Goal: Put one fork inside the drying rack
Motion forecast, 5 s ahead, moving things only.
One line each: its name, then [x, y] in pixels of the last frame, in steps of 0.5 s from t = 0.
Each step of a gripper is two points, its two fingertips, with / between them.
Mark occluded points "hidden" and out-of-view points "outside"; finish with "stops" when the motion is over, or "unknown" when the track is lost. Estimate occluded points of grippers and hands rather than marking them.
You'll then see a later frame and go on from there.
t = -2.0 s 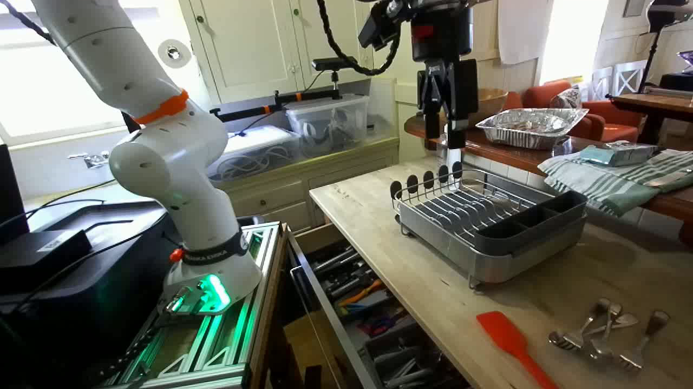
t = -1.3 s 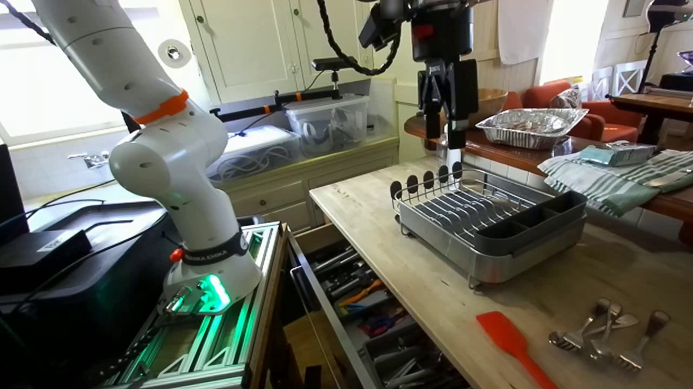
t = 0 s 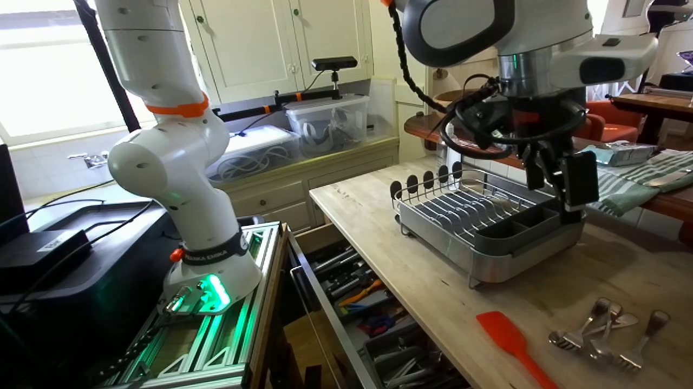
gripper: [570, 223]/[536, 192] [578, 225]/[543, 195] [631, 259]/[578, 226] [658, 298]/[597, 261] [654, 328]/[596, 288] [638, 345]/[587, 303] [622, 347]/[578, 308] [624, 348]/[578, 308] [664, 353]/[610, 306] outside/[636, 306] outside/[641, 316]

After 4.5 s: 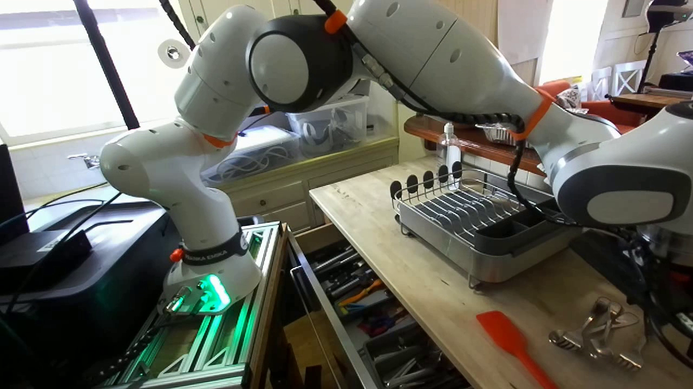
silver fork: [644, 340] [644, 340] [644, 340] [645, 341] [650, 343] [653, 345] [653, 346] [654, 347] [656, 349] [662, 344] [677, 334]
gripper: outside/[636, 307] outside/[641, 316] [688, 370]/[636, 322] [682, 374]/[637, 334] [667, 361]/[654, 350] [682, 369]/[649, 341] outside/[637, 330] [684, 377]/[640, 343] [662, 365]/[655, 359] [665, 363]/[659, 358] outside/[689, 339]

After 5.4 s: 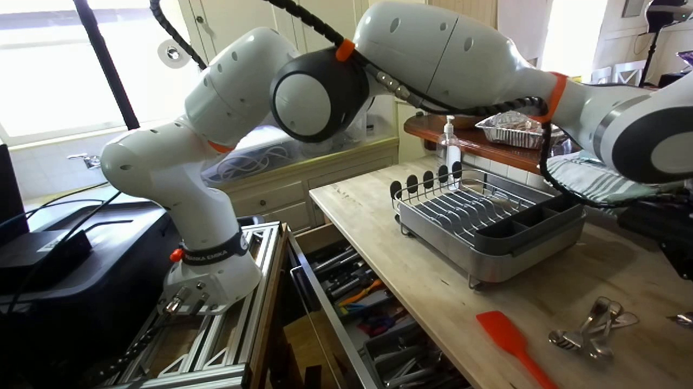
silver fork: [688, 316] [681, 272] [627, 237] [573, 207] [542, 201] [530, 198] [527, 197] [540, 196] stops
gripper: outside outside/[692, 271] [642, 230]/[635, 228] [580, 216]/[574, 215] [549, 213]/[543, 212] [537, 208]/[531, 207] [532, 209]/[526, 209] [544, 211]/[538, 211] stops

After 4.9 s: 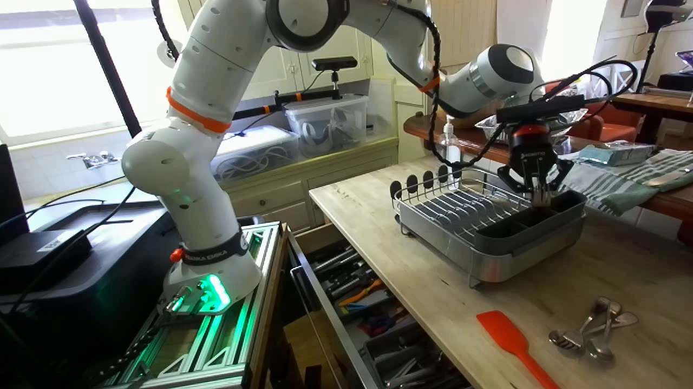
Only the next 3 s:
silver fork: [541, 193] [540, 193] [520, 200] [502, 205] stops
gripper: [544, 212]/[539, 212] [545, 211]/[539, 212] [561, 208]/[525, 211] [573, 193]/[519, 199] [573, 170]/[518, 175] [566, 167]/[511, 165] [549, 180]/[503, 169]

